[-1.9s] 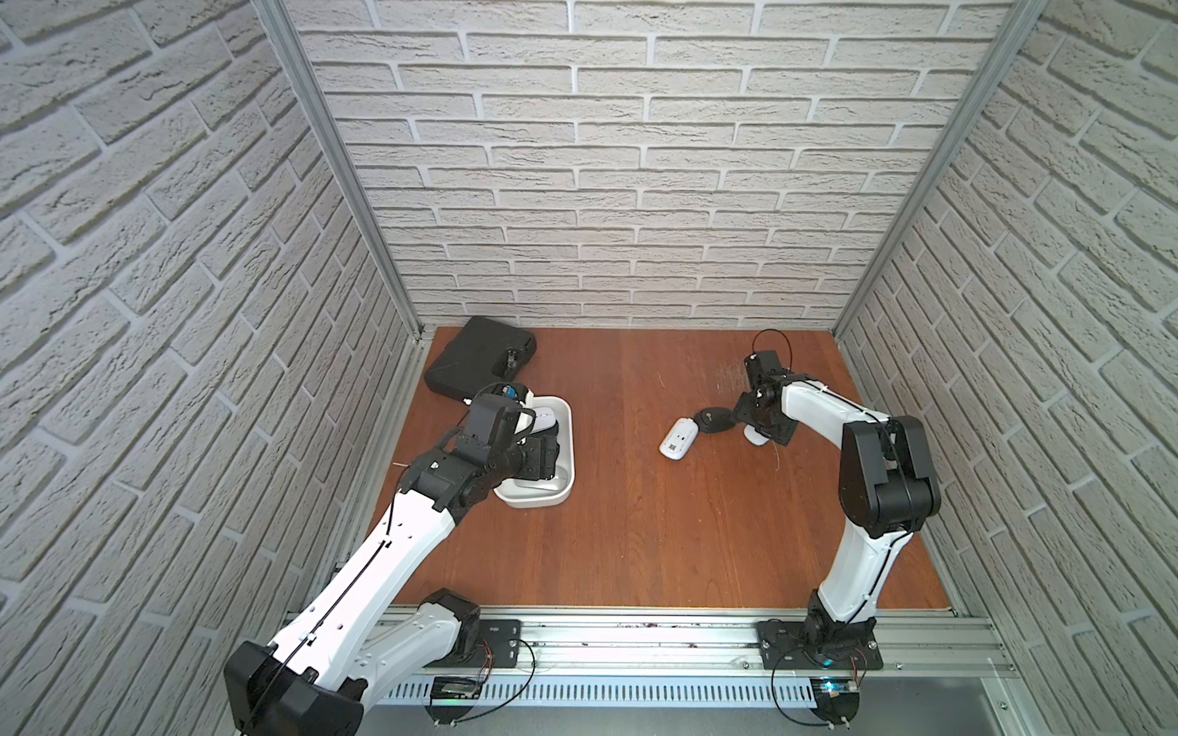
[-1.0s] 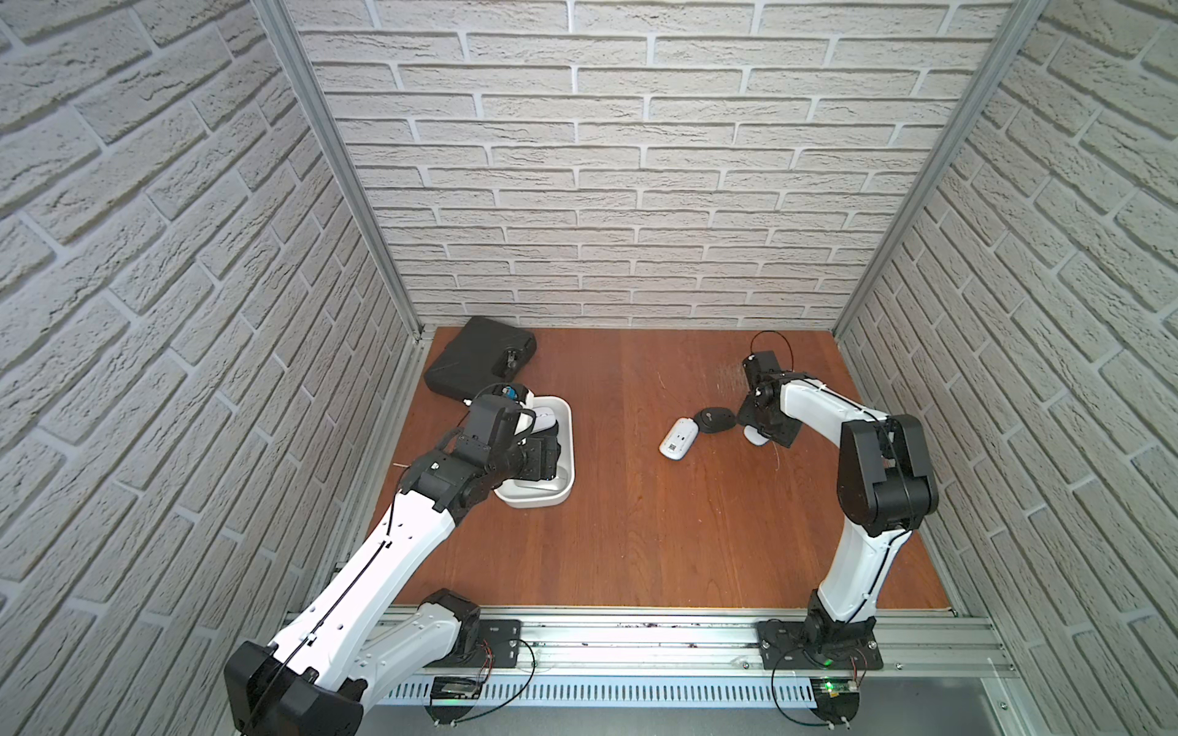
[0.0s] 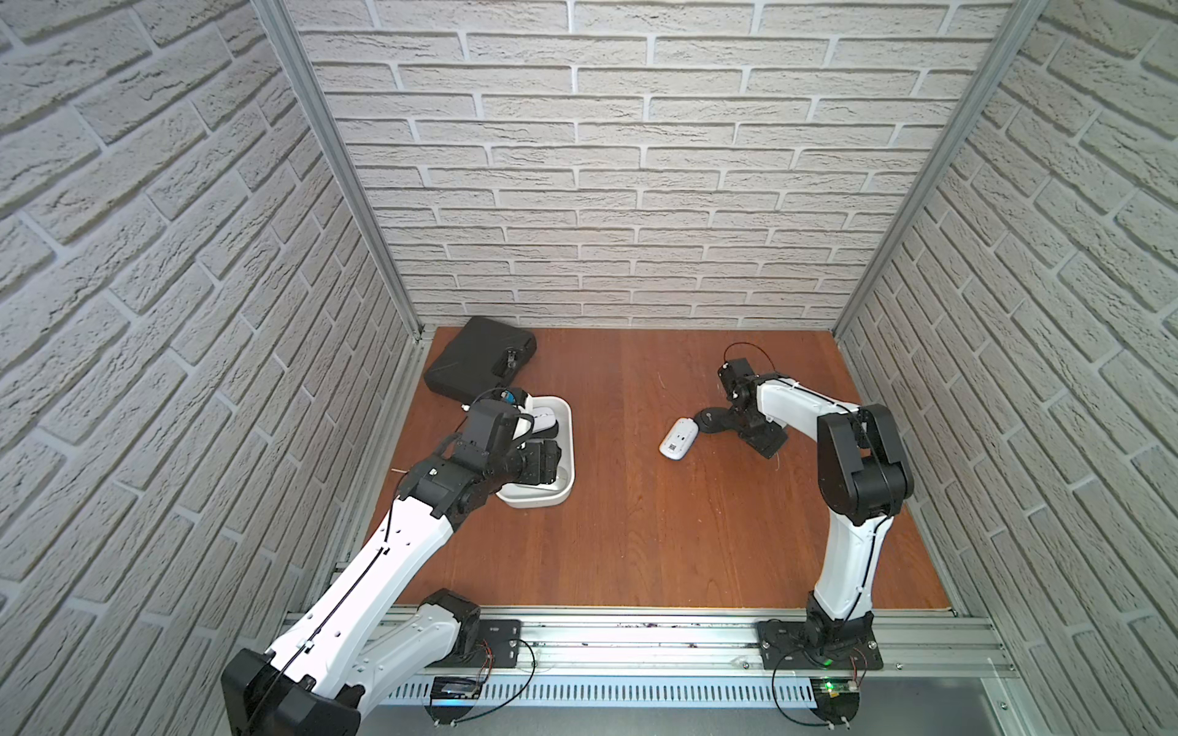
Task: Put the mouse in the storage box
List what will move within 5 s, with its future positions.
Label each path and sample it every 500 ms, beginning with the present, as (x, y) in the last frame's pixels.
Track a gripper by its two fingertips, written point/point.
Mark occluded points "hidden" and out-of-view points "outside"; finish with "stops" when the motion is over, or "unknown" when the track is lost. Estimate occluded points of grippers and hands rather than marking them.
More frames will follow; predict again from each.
white rounded mouse: hidden (769, 423) (769, 423) hidden (698, 438) (639, 462) (628, 477) (626, 479) (626, 475) (568, 447) (542, 443)
robot's left gripper: (519, 450)/(560, 453) (519, 451)/(560, 454) (519, 452)/(560, 455) (520, 452)/(561, 456) (535, 451)/(574, 452) (586, 448)/(616, 448) (615, 459)/(636, 460) (615, 464)/(633, 464) (619, 469)/(628, 469) (564, 439)/(573, 436) (530, 435)/(538, 430)
robot's right gripper: (742, 427)/(771, 450) (743, 421)/(767, 444) (748, 424)/(766, 441) (731, 440)/(753, 455) (695, 460)/(722, 462) (638, 490)/(654, 470) (623, 503)/(634, 477) (623, 501)/(634, 474) (623, 499)/(635, 472) stops

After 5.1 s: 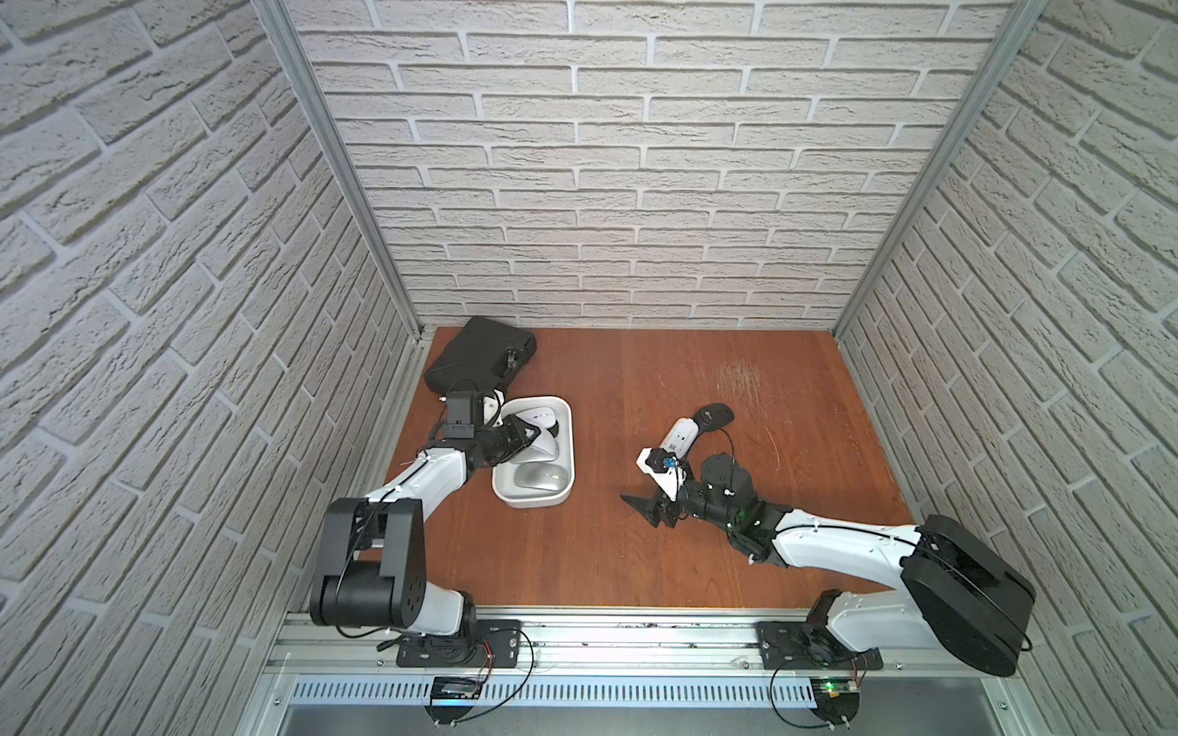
white flat mouse: (679, 438) (679, 438) (679, 438) (679, 438) (679, 438) (679, 438) (681, 441) (663, 430) (635, 445) hidden hidden
robot's left gripper: (531, 437)/(539, 432) (534, 437)/(543, 430) (510, 443)/(535, 427) (497, 435)/(526, 421) (502, 448)/(535, 436) (504, 453)/(537, 440) (506, 454)/(538, 442) (544, 441)/(571, 435) (601, 440)/(628, 442) (622, 445)/(642, 448) (626, 448)/(636, 449)
robot's right gripper: (621, 497)/(638, 464) (621, 498)/(638, 465) (623, 492)/(642, 462) (650, 418)/(682, 417) (659, 431)/(696, 438) (660, 440)/(695, 447) (666, 441)/(691, 446) (654, 437)/(676, 434) (623, 463)/(636, 443) (618, 471)/(630, 448) (618, 472)/(630, 449)

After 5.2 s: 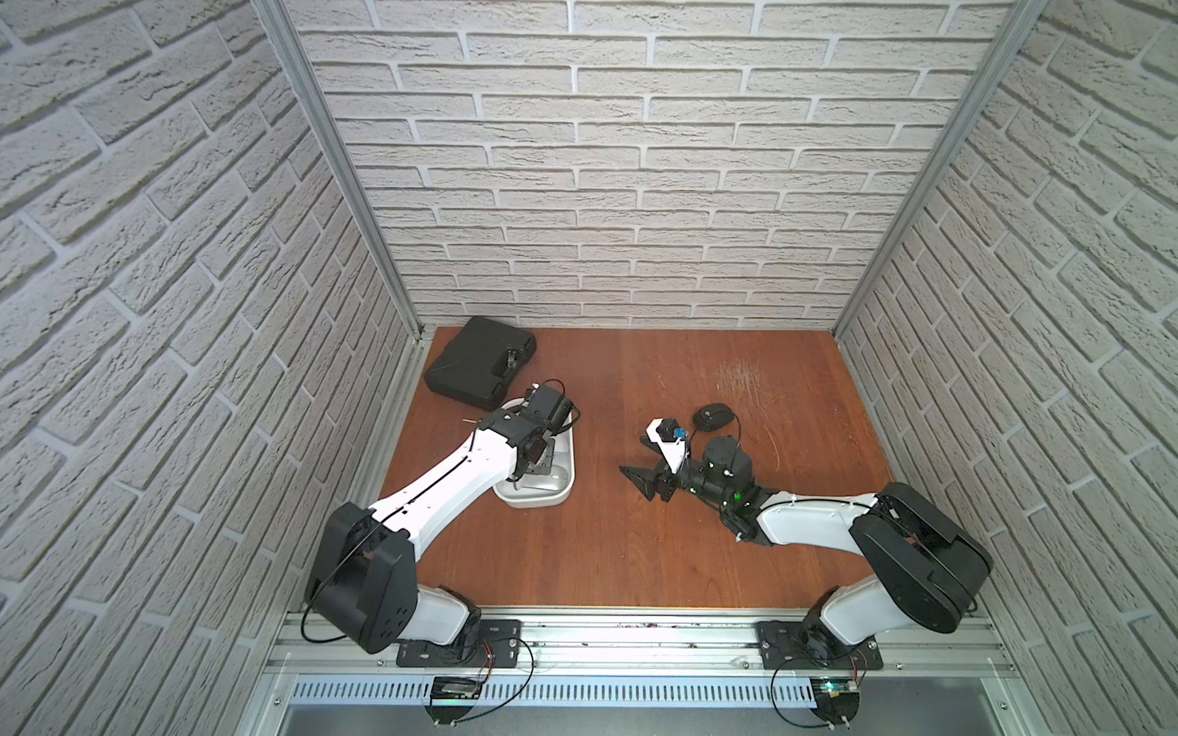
robot's left gripper: (624, 448)/(634, 449) (535, 446)/(548, 446) (515, 454)/(528, 457) (518, 455)/(530, 458) (529, 458)/(557, 465) (543, 446)/(576, 449) (525, 456)/(558, 453) stops
robot's right gripper: (617, 473)/(631, 447) (620, 467)/(640, 440) (620, 468)/(640, 442) (621, 466)/(642, 440) (621, 466)/(642, 440) (643, 423)/(672, 414) (685, 395)/(723, 406) (697, 408)/(729, 427) (697, 413)/(725, 435) stops

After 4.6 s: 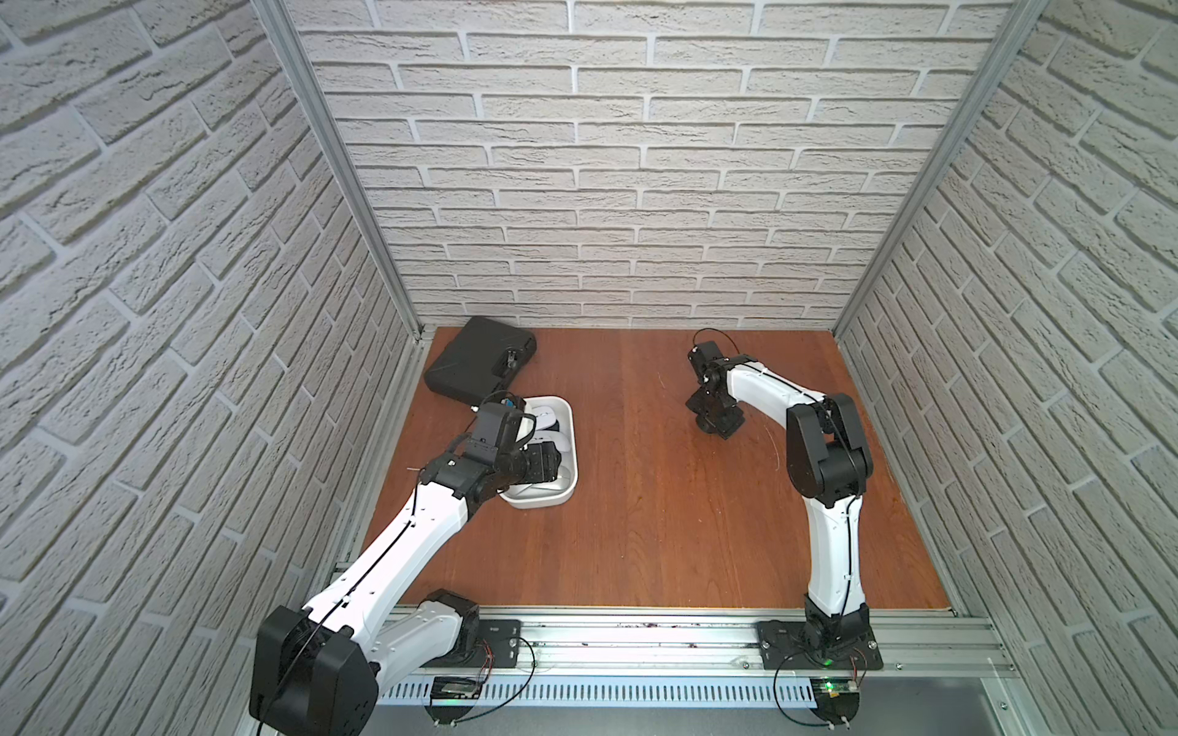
black mouse: (714, 418) (715, 418) (703, 412) (669, 413) (641, 438) (622, 462) (620, 464) (620, 464) (573, 452) (526, 440) (521, 438)
robot's left gripper: (525, 461)/(560, 458) (527, 461)/(561, 458) (535, 460)/(568, 456) (559, 448)/(586, 443) (593, 448)/(615, 446) (616, 454)/(635, 454) (617, 459)/(629, 460) (618, 458)/(627, 458) (560, 446)/(569, 442) (521, 438)/(528, 431) (514, 437)/(521, 429)
robot's right gripper: (702, 412)/(725, 433) (704, 414)/(724, 431) (699, 424)/(723, 436) (659, 419)/(684, 413) (624, 477)/(635, 449) (616, 484)/(624, 453) (617, 486)/(625, 455) (618, 485)/(626, 455) (617, 473)/(631, 439) stops

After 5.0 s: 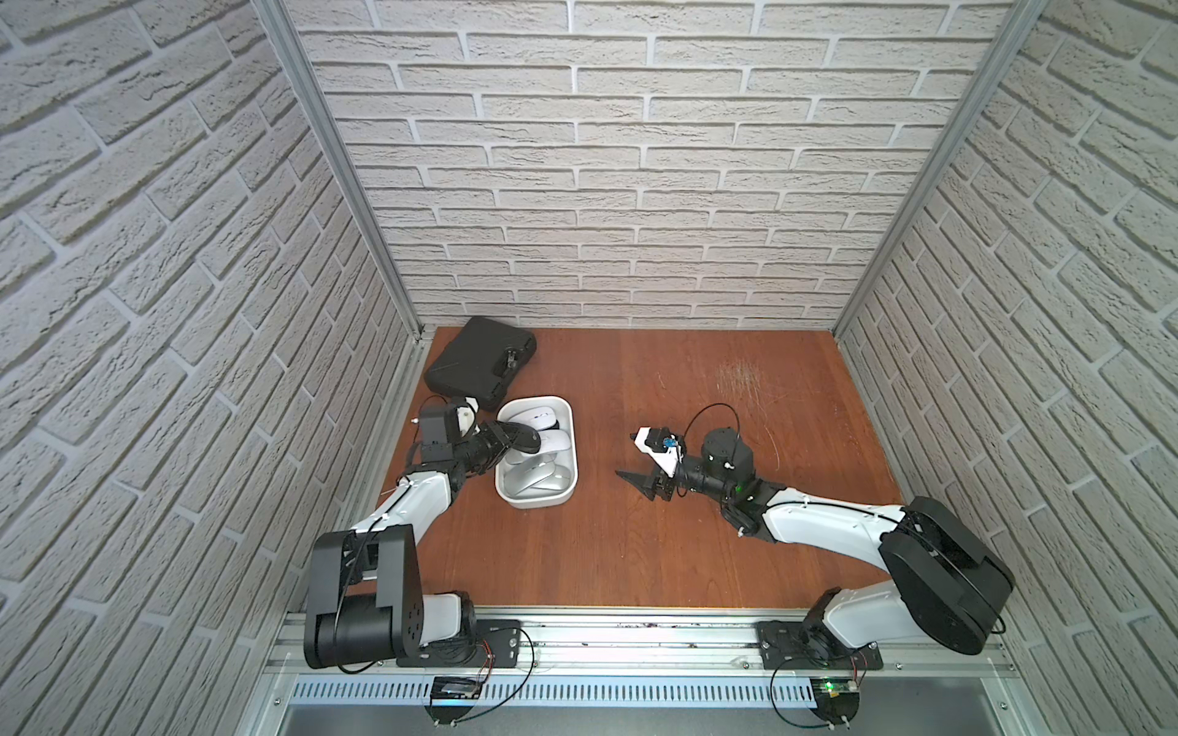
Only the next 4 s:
black mouse: (521, 438) (529, 429) (537, 422) (545, 426) stops
robot's left gripper: (514, 437)/(521, 429) (512, 432)/(519, 425) (535, 420)/(542, 413) (528, 430)/(545, 414) (478, 415)/(511, 399) (431, 436)/(474, 425) (436, 444)/(478, 438) (444, 426)/(488, 425) (445, 428)/(489, 427)
robot's right gripper: (616, 472)/(630, 439) (615, 474)/(629, 440) (615, 475)/(628, 441) (615, 475)/(628, 441) (623, 458)/(642, 428) (736, 419)/(775, 417) (761, 433)/(797, 435) (759, 419)/(797, 421) (754, 421)/(798, 423)

